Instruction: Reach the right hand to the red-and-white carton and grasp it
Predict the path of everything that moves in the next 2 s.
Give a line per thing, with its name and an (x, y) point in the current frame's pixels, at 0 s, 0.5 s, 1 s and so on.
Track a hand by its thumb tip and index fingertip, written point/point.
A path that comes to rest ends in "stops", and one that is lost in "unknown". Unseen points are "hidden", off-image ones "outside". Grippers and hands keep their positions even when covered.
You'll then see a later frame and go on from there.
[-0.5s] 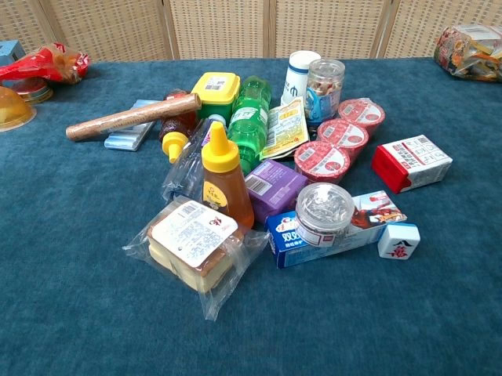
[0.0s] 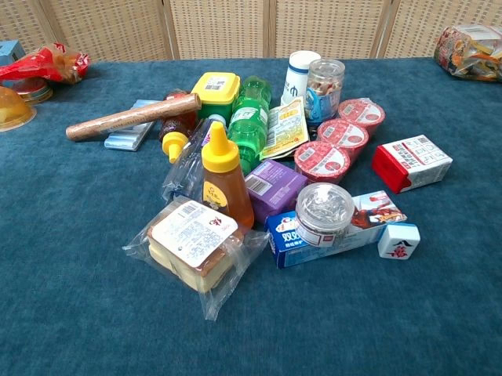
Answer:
red-and-white carton: (412, 163) (412, 163) (412, 163) (414, 160) (423, 150)
five-fingered robot hand: outside (465, 190)/(424, 94) (426, 199)/(386, 121) (419, 192)/(389, 131) (423, 179)/(407, 129)

